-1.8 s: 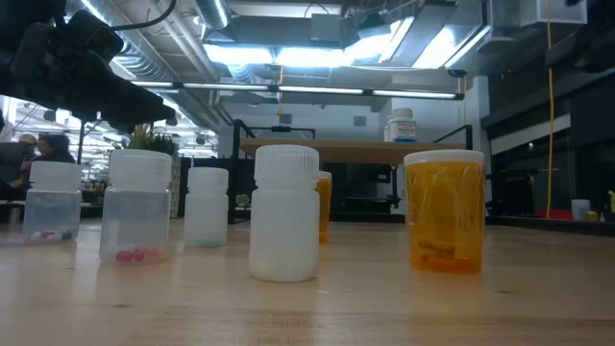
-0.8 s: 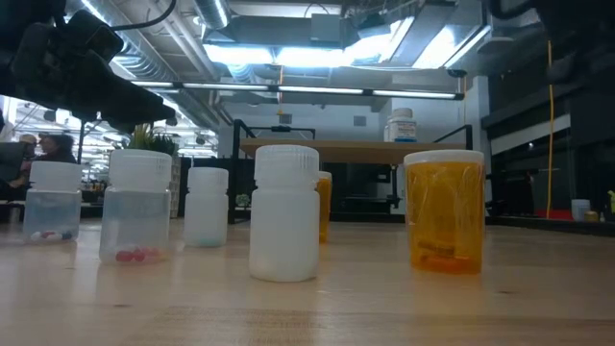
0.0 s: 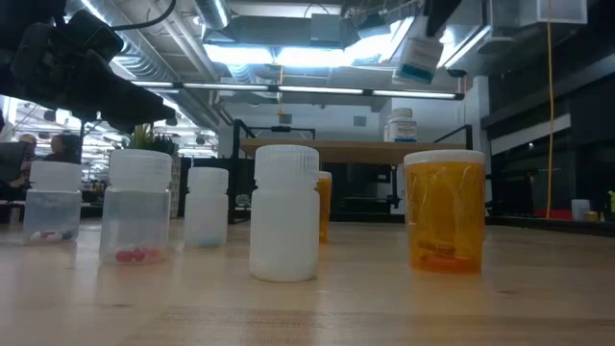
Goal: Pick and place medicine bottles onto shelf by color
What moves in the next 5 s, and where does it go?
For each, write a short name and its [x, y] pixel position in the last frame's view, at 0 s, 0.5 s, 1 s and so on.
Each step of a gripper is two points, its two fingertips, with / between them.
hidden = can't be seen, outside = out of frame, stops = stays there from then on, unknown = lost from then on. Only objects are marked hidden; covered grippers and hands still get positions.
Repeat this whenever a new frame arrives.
white bottle with blue label: [421, 51] [421, 94] [417, 105] [413, 115] [410, 121] stops
robot's right gripper: [430, 40]/[426, 42] [429, 81]/[423, 84] [421, 98]/[417, 101] [418, 104]/[413, 106] [417, 105]/[413, 106] [413, 105]/[416, 106] [410, 105]/[418, 107] [408, 105]/[423, 107] [407, 103]/[425, 105] [418, 101]/[436, 101] [380, 82]/[394, 89]

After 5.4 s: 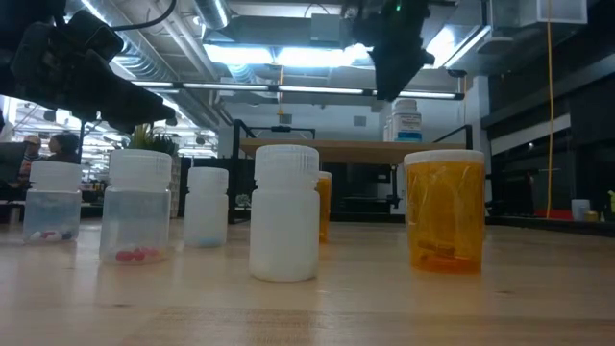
robot's right gripper: [383, 103]/[392, 104] [382, 111]/[386, 111] [388, 113]/[392, 113] [386, 112]/[390, 112] [378, 102]/[380, 103] [422, 105]/[423, 106] [414, 107]/[415, 106] [406, 110]/[407, 110] stops

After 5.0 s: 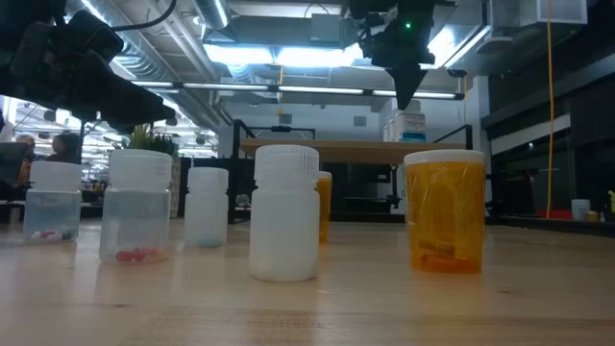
robot's right gripper: [404, 109]/[404, 109] [406, 108]/[406, 108] [393, 106]/[394, 106] [376, 88]/[377, 88] [353, 68]/[353, 68] [448, 88]/[448, 89] [483, 115]/[482, 116] [463, 103]/[463, 104] [433, 115]/[431, 120] [484, 140]/[473, 133] [487, 80]/[485, 84]

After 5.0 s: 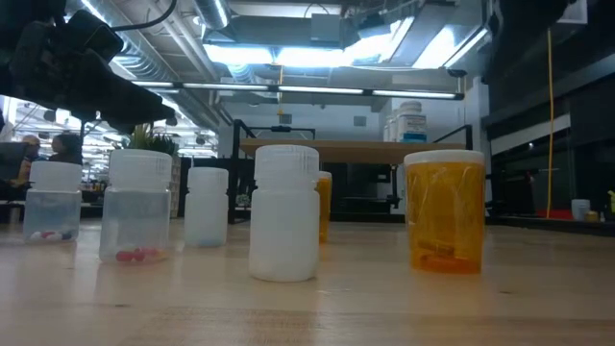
small orange pill bottle: hidden hidden hidden hidden hidden hidden hidden hidden [387, 128] [380, 128] [367, 129]
robot's right gripper: [487, 80]/[485, 84] [429, 91]/[430, 100] [416, 103]/[420, 116] [433, 169]/[422, 171] [437, 182]/[425, 183] [433, 182]/[422, 183] [435, 191]/[423, 190] [427, 194]/[417, 191] [405, 159]/[399, 160] [350, 44]/[351, 47] [348, 94]/[351, 94]

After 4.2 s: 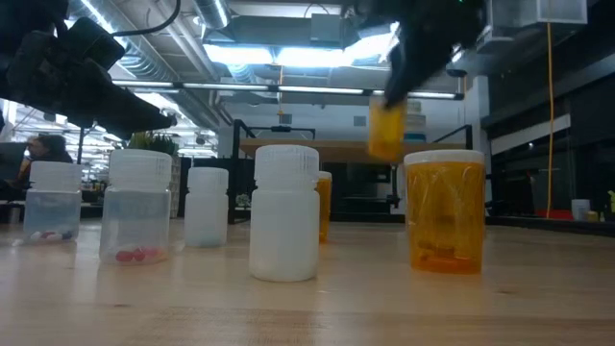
small orange pill bottle: [387, 128] [375, 129] [363, 130] [353, 131] [352, 132] [352, 133] [352, 134] [352, 134] [352, 134] [352, 134] hidden
robot's right gripper: [382, 105]/[378, 106] [348, 52]/[351, 54] [350, 110]/[352, 112] [352, 123]/[355, 125] [348, 124]/[353, 126] [343, 92]/[349, 97] [362, 23]/[361, 55] [322, 86]/[321, 106] [298, 139]/[302, 148] [302, 161]/[304, 163] [297, 176]/[298, 175]

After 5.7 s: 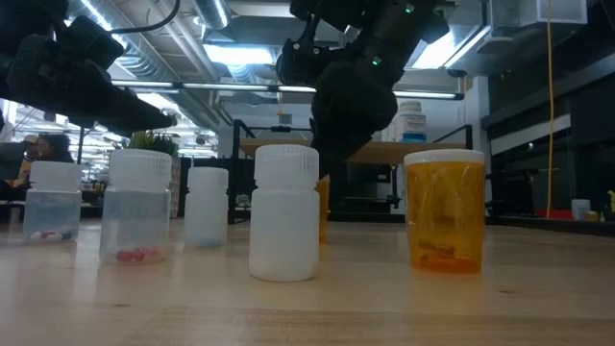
slim orange pill bottle: [312, 207] [316, 159] [325, 112] [353, 72] [369, 57] [360, 64] [359, 108] [357, 127] stops
robot's right gripper: [298, 188]/[301, 185] [297, 186]/[303, 186] [324, 76]/[325, 80] [354, 70]/[359, 73] [373, 31]/[376, 40] [362, 50]/[364, 56] [357, 101]/[361, 102] [355, 119]/[360, 120] [352, 118]/[359, 119] [357, 77]/[363, 81] [375, 111]/[384, 107]

